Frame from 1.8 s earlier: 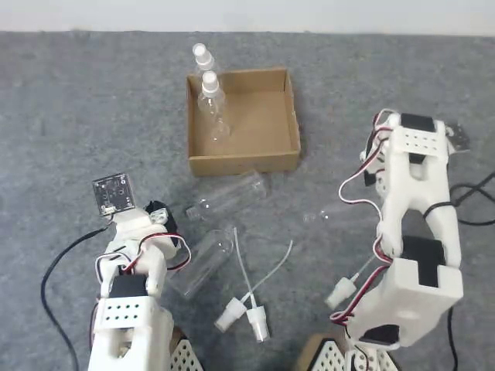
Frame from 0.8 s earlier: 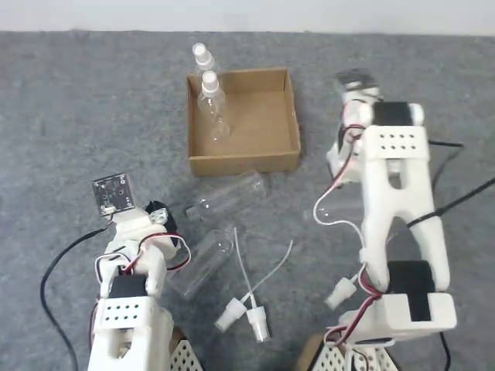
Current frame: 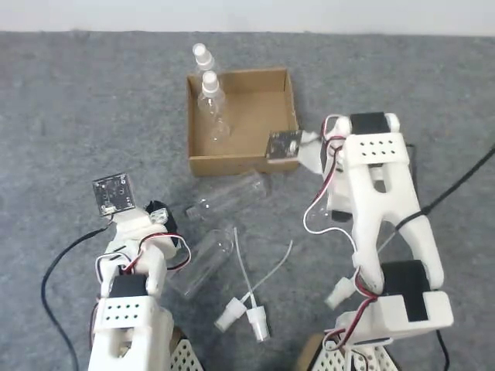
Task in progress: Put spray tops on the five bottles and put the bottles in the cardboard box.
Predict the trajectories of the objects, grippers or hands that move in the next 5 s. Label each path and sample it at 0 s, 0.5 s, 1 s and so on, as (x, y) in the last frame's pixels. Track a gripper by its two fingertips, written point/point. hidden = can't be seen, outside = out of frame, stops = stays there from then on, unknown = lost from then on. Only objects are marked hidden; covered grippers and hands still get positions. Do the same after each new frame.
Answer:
clear plastic bottle: (347, 211) (347, 211) (347, 211) (347, 211) (348, 212) (349, 213) (350, 215) (352, 212) (352, 195) (335, 181) (329, 181)
right gripper: (346, 210)/(348, 176) (344, 222)/(344, 188) (343, 232)/(341, 198) (341, 232)/(344, 199) (336, 228)/(355, 199) (338, 229)/(353, 199) (340, 230)/(351, 200) (340, 225)/(355, 196) (334, 201)/(360, 178) (309, 180)/(344, 162) (303, 176)/(340, 162)

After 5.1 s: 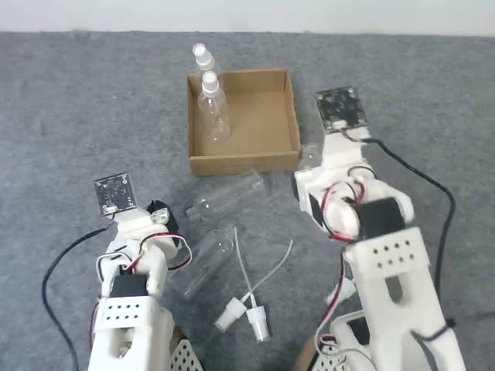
clear plastic bottle: (329, 182) (357, 178) (381, 175) (396, 176) (418, 181) (440, 185) (450, 187) stops
white spray top with straight tube: (252, 297) (252, 297) (252, 297) (252, 297) (252, 297) (252, 297) (252, 297) (252, 297) (258, 298) (285, 303) (313, 307)
left gripper: (148, 209)/(156, 202) (170, 208)/(179, 202) (180, 207)/(188, 203) (187, 213)/(194, 212) (199, 233)/(204, 239) (211, 253)/(213, 266) (226, 272)/(223, 291) (241, 290)/(232, 312) (246, 294)/(236, 316) (244, 277)/(240, 300) (242, 261)/(244, 284)
right gripper: (302, 176)/(340, 162) (333, 163)/(373, 164) (363, 155)/(401, 165) (381, 153)/(418, 167) (406, 156)/(440, 173) (430, 159)/(463, 180) (441, 160)/(473, 182) stops

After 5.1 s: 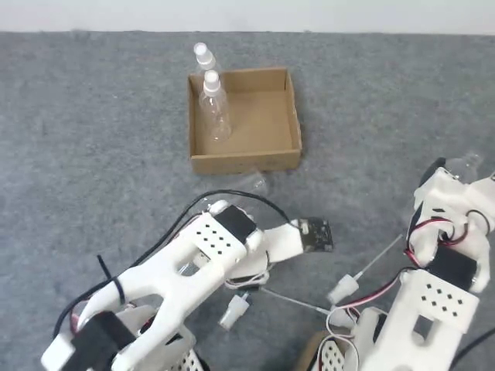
white spray top with straight tube: (319, 308) (319, 308) (319, 308) (319, 308) (315, 293) (314, 290) (314, 290) (312, 289) (309, 285) (288, 272) (275, 258)
left gripper: (241, 258)/(244, 281) (255, 265)/(259, 288) (269, 271)/(273, 294) (282, 277)/(287, 301) (286, 274)/(291, 298) (254, 257)/(262, 279) (258, 260)/(268, 282) (281, 272)/(289, 292) (277, 271)/(282, 284) (256, 255)/(262, 265) (235, 234)/(244, 251)

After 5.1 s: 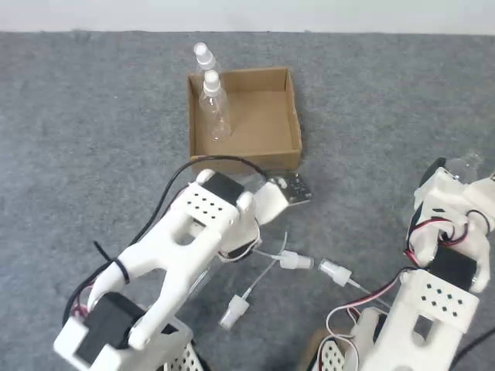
clear plastic bottle: (451, 185) (452, 184) (452, 183) (452, 183) (452, 183) (452, 183) (451, 182) (450, 181) (421, 181) (375, 181) (330, 185)
white spray top with straight tube: (273, 256) (273, 256) (273, 256) (273, 256) (274, 256) (271, 249) (263, 233) (255, 217) (244, 200) (232, 183) (216, 169)
left gripper: (230, 230)/(241, 248) (249, 237)/(258, 258) (268, 244)/(276, 268) (280, 246)/(288, 274) (292, 251)/(298, 275) (288, 245)/(294, 261) (276, 228)/(285, 242) (263, 210)/(276, 223) (248, 189)/(265, 201) (232, 165)/(253, 175) (212, 145)/(237, 154)
right gripper: (443, 158)/(475, 180) (444, 157)/(476, 179) (445, 156)/(476, 179) (445, 156)/(476, 179) (445, 156)/(476, 179) (444, 156)/(476, 178) (442, 155)/(475, 178) (440, 155)/(473, 177) (408, 158)/(443, 174) (355, 163)/(394, 168) (305, 171)/(345, 166)

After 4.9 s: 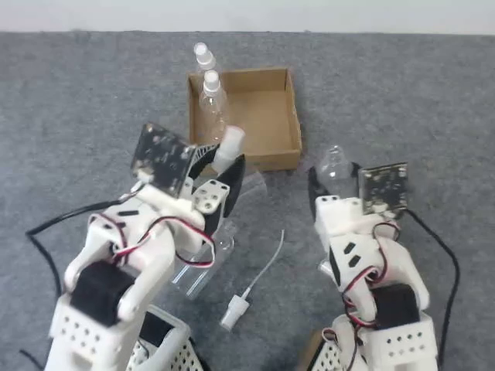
clear plastic bottle: (337, 182) (301, 199) (266, 216) (230, 233) (226, 235) (225, 235) (231, 231) (240, 224) (247, 217) (251, 213) (253, 211)
white spray top with straight tube: (221, 169) (196, 167) (172, 166) (147, 164) (151, 164) (176, 169) (195, 175) (208, 184) (222, 193) (228, 194) (233, 192)
left gripper: (218, 145)/(243, 155) (186, 145)/(213, 151) (154, 144)/(184, 146) (121, 144)/(155, 141) (129, 145)/(162, 143) (159, 148)/(189, 150) (179, 153)/(207, 158) (187, 158)/(216, 163) (190, 160)/(224, 168) (173, 159)/(208, 163) (152, 157)/(187, 156)
right gripper: (312, 167)/(354, 163) (274, 188)/(310, 175) (235, 209)/(265, 188) (196, 230)/(220, 200) (192, 235)/(216, 204) (192, 236)/(215, 204) (196, 232)/(220, 200) (204, 226)/(229, 193) (211, 217)/(237, 187) (215, 211)/(242, 184) (218, 206)/(246, 181)

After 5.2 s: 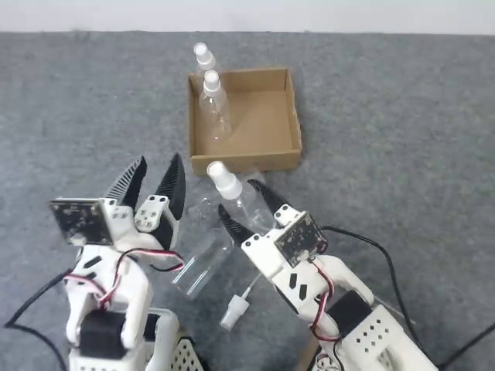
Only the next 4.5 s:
clear plastic bottle: (254, 209) (253, 208) (254, 209) (257, 199) (263, 196) (264, 198) (263, 198) (264, 187) (269, 165) (243, 137)
white spray top with straight tube: (235, 192) (242, 192) (255, 206) (259, 203) (266, 200) (266, 201) (266, 201) (269, 190) (276, 171) (245, 136)
left gripper: (143, 156)/(178, 153) (191, 169)/(222, 177) (212, 175)/(242, 187) (186, 171)/(218, 179) (136, 172)/(168, 174) (114, 190)/(142, 188) (116, 197)/(129, 194) stops
right gripper: (220, 204)/(247, 180) (221, 202)/(251, 178) (224, 212)/(252, 182) (235, 202)/(263, 181) (241, 198)/(270, 178) (242, 200)/(270, 181) (243, 202)/(272, 182) (244, 190)/(275, 169) (244, 167)/(281, 142) (219, 138)/(253, 114)

